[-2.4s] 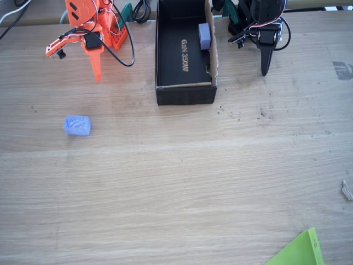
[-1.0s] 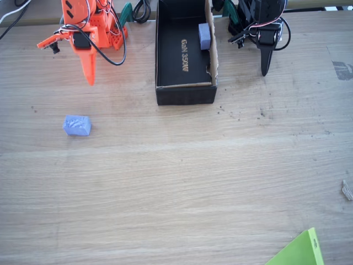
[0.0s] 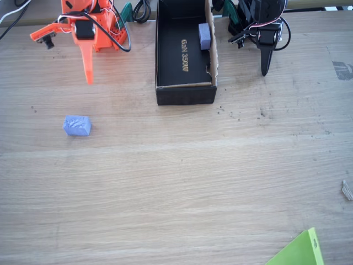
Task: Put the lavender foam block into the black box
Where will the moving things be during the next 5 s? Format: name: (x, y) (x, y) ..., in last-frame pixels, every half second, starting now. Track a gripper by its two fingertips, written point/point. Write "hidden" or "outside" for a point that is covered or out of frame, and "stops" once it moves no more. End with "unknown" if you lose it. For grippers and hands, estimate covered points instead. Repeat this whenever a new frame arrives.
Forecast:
left gripper: (90, 84)/(90, 82) (89, 87)/(90, 84) (88, 89)/(89, 87) (83, 93)/(85, 90) (73, 96)/(75, 94) (69, 100)/(71, 97) (68, 111)/(73, 100) (69, 122)/(78, 102) (77, 121)/(83, 97) (74, 121)/(82, 97) (65, 122)/(76, 97)

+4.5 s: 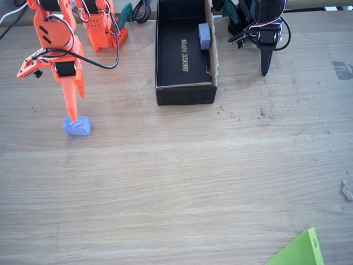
lavender foam block: (77, 125) (77, 125) (77, 125) (77, 126) (77, 127) (77, 127) (76, 124) (76, 118) (76, 79) (77, 69) (115, 62)
left gripper: (74, 121)/(82, 97) (65, 122)/(76, 97) (60, 127)/(74, 102) (61, 138)/(75, 113) (61, 144)/(75, 116) (67, 141)/(80, 113) (71, 135)/(80, 112) (74, 126)/(77, 111) (73, 86)/(76, 73) (74, 77)/(77, 64) (115, 68)/(113, 57)

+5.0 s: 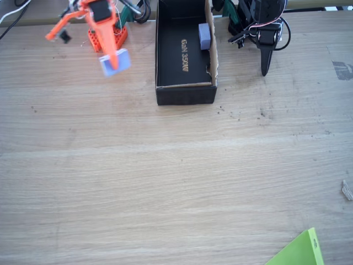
lavender foam block: (115, 62) (153, 37) (174, 29) (194, 59) (204, 68) stops
left gripper: (115, 68)/(113, 57) (156, 42)/(147, 37) (179, 22)/(165, 23) (198, 7)/(177, 21) (180, 23)/(166, 30) (137, 43)/(129, 46) (93, 63)/(92, 62) (81, 73)/(82, 71) (86, 81)/(87, 78) (92, 83)/(93, 81) (93, 82)/(94, 79)

